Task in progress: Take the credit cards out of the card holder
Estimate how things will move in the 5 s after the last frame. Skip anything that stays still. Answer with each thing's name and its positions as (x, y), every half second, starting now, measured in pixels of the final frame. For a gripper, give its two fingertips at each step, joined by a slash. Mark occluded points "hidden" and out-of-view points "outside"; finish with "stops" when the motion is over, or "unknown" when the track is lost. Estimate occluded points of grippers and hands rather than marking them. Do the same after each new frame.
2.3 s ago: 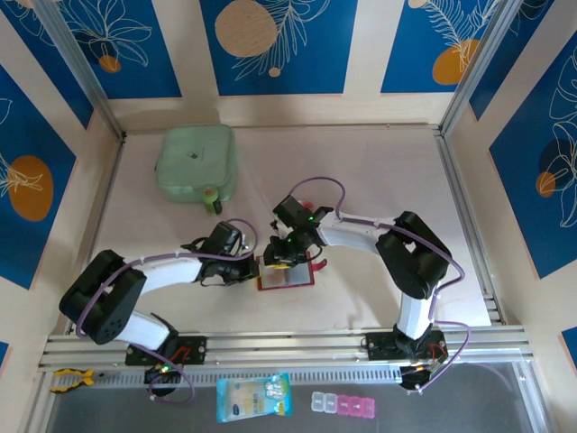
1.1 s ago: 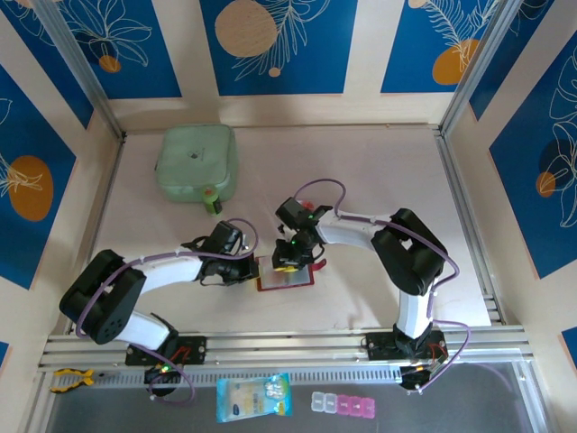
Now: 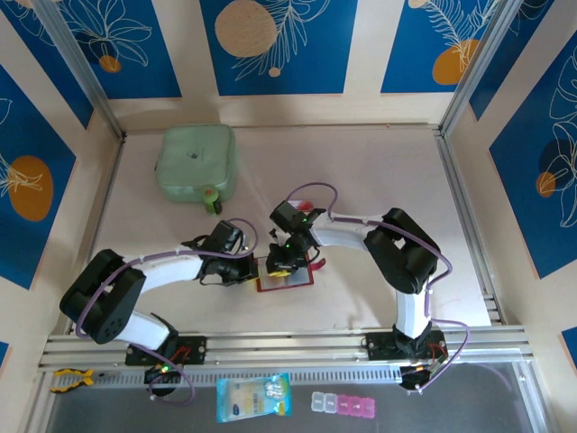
robot's left gripper: (256, 276)/(257, 276) (256, 275)/(257, 275) (259, 265)/(264, 263) (264, 269)/(270, 266) (270, 268)/(275, 265) (276, 264)/(285, 260) (293, 262)/(304, 258) (296, 263)/(307, 258) (278, 261)/(287, 257) (265, 270)/(269, 268) (260, 273)/(260, 273)
robot's right gripper: (272, 273)/(278, 273) (279, 271)/(283, 271) (280, 272)/(282, 273) (282, 271)/(283, 272) (283, 271)/(284, 271) (292, 252)/(294, 252) (307, 244)/(311, 246) (310, 249)/(313, 250) (296, 261)/(299, 262) (283, 266)/(286, 266) (276, 269)/(279, 269)

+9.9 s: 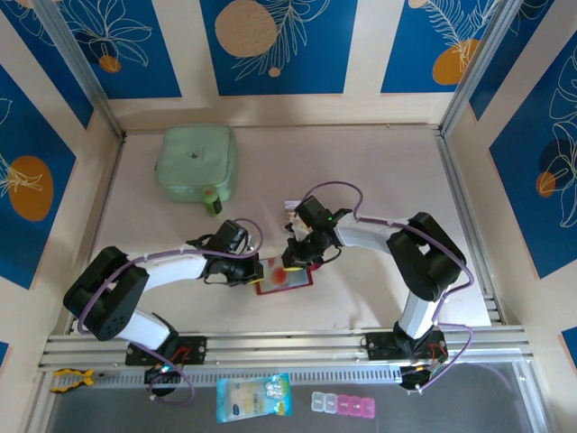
red and white credit card: (279, 271) (286, 271) (288, 263) (304, 246) (308, 221) (305, 206) (303, 200) (301, 199) (302, 204) stops
robot's left gripper: (262, 277)/(262, 277) (262, 277)/(262, 277) (260, 277)/(261, 277) (258, 276)/(259, 276) (257, 276)/(259, 275) (255, 273)/(259, 272) (252, 270)/(256, 269) (251, 270)/(255, 269) (250, 269)/(255, 268) (239, 263)/(254, 259) (209, 248)/(238, 240)
robot's right gripper: (286, 267)/(287, 268) (294, 267)/(294, 267) (295, 261)/(295, 261) (308, 246)/(308, 246) (312, 221)/(312, 221) (310, 198)/(310, 198) (308, 196)/(308, 196) (308, 193)/(308, 193) (309, 204)/(309, 204) (311, 206)/(312, 199) (323, 220)/(339, 197)

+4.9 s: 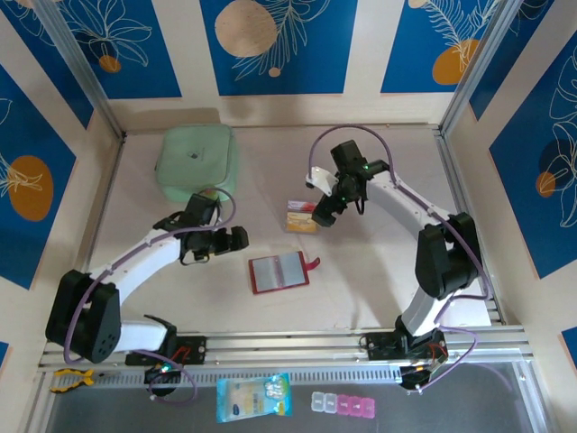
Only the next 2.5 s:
robot's left gripper: (214, 251)/(243, 243) (173, 235)/(205, 229) (155, 228)/(187, 223) (162, 212)/(194, 209) (172, 207)/(203, 208) (173, 206)/(204, 208)
robot's right gripper: (319, 216)/(334, 191) (348, 219)/(376, 209) (364, 210)/(393, 208) (366, 204)/(394, 203) stops

